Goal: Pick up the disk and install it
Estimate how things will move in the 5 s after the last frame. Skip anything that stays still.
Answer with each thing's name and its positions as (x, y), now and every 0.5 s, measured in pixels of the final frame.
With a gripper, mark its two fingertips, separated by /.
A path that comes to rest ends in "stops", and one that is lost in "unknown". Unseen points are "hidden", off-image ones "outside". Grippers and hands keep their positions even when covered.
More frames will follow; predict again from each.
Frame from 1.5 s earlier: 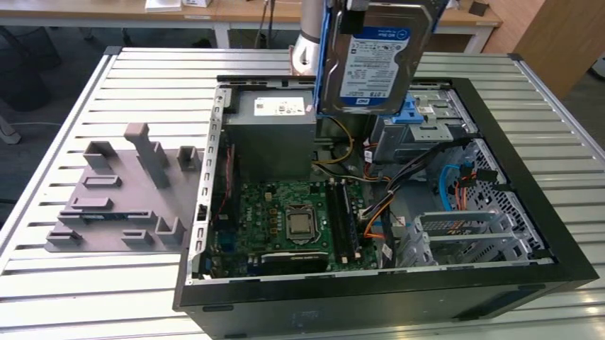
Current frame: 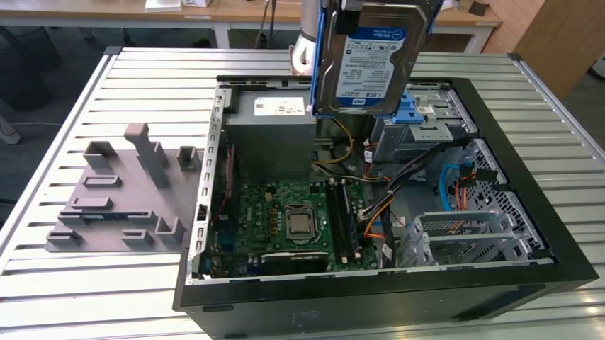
hard disk in blue caddy: (371, 51) (371, 52) (371, 54) (372, 55) (374, 56) (377, 57) (379, 59) (381, 60) (385, 62) (389, 65) (394, 70)
gripper: (340, 20)/(344, 33) (341, 21)/(344, 34) (341, 22)/(345, 36) (342, 24)/(345, 38) (343, 26)/(347, 40) (348, 26)/(352, 40) (350, 28)/(354, 42) (351, 30)/(356, 45) (355, 32)/(359, 47) (358, 34)/(362, 49) (360, 38)/(365, 54)

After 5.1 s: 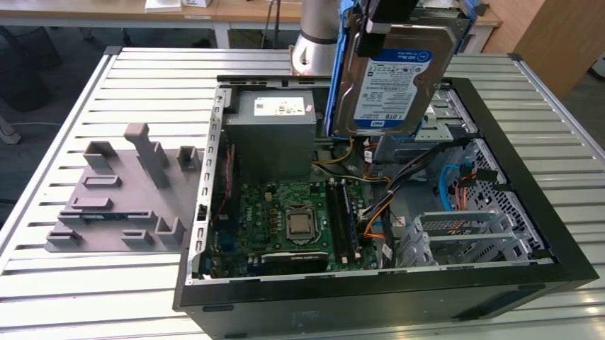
hard disk in blue caddy: (395, 71) (399, 72) (403, 74) (408, 75) (411, 78) (413, 81) (415, 85) (419, 89) (422, 92) (425, 95) (426, 98)
gripper: (361, 39)/(366, 54) (364, 41)/(369, 57) (369, 42)/(374, 57) (373, 42)/(379, 58) (376, 45)/(382, 61) (378, 48)/(384, 65) (380, 52)/(386, 69) (382, 56)/(388, 73) (386, 59)/(392, 77) (391, 62)/(398, 80) (392, 67)/(399, 85)

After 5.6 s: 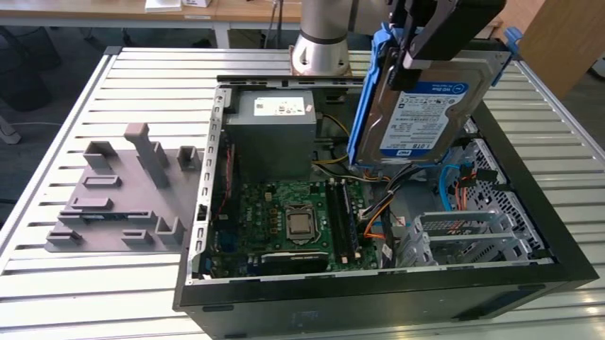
hard disk in blue caddy: (427, 102) (428, 104) (429, 105) (431, 108) (434, 112) (440, 116) (445, 119) (443, 122) (441, 125) stops
gripper: (392, 69)/(399, 87) (392, 69)/(399, 88) (393, 71)/(400, 90) (394, 75)/(401, 94) (396, 80)/(404, 100) (401, 84)/(409, 104) (409, 86)/(418, 107) (407, 95)/(415, 115) stops

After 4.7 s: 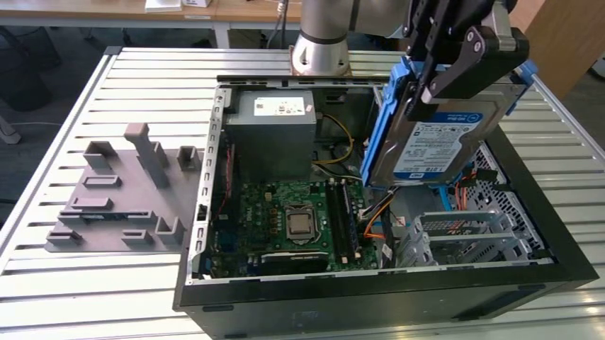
hard disk in blue caddy: (441, 127) (443, 129) (446, 131) (449, 133) (452, 134) (454, 136) (456, 138) (460, 140) (463, 142) (466, 145) (469, 148)
gripper: (408, 97)/(416, 117) (409, 99)/(417, 119) (410, 101)/(418, 122) (414, 103)/(422, 123) (418, 103)/(427, 124) (419, 106)/(428, 127) (421, 108)/(430, 130) (425, 109)/(434, 130) (429, 110)/(439, 132) (432, 114)/(442, 136) (435, 117)/(445, 139)

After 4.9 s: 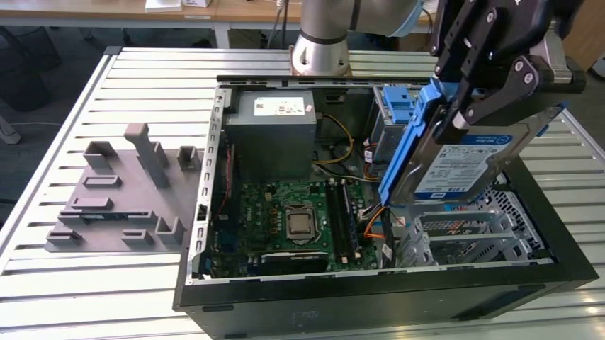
hard disk in blue caddy: (468, 147) (471, 149) (475, 152) (477, 153) (479, 155) (481, 157) (483, 158) (485, 160) (486, 161) (489, 163) (491, 164)
gripper: (434, 116)/(444, 139) (438, 117)/(449, 139) (442, 119)/(453, 141) (444, 124)/(455, 146) (448, 125)/(459, 148) (451, 126)/(462, 149) (452, 127)/(464, 150) (458, 129)/(470, 152) (458, 132)/(471, 155) (461, 134)/(474, 157) (464, 132)/(477, 156)

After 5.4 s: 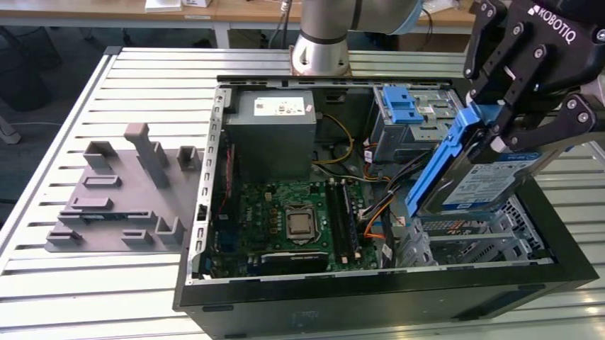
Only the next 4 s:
hard disk in blue caddy: (492, 164) (494, 167) (496, 169) (500, 173) (503, 175) stops
gripper: (466, 134)/(479, 157) (470, 137)/(483, 160) (473, 139)/(486, 162) (478, 144)/(492, 167) (483, 145)/(497, 168) (485, 145)/(498, 168) stops

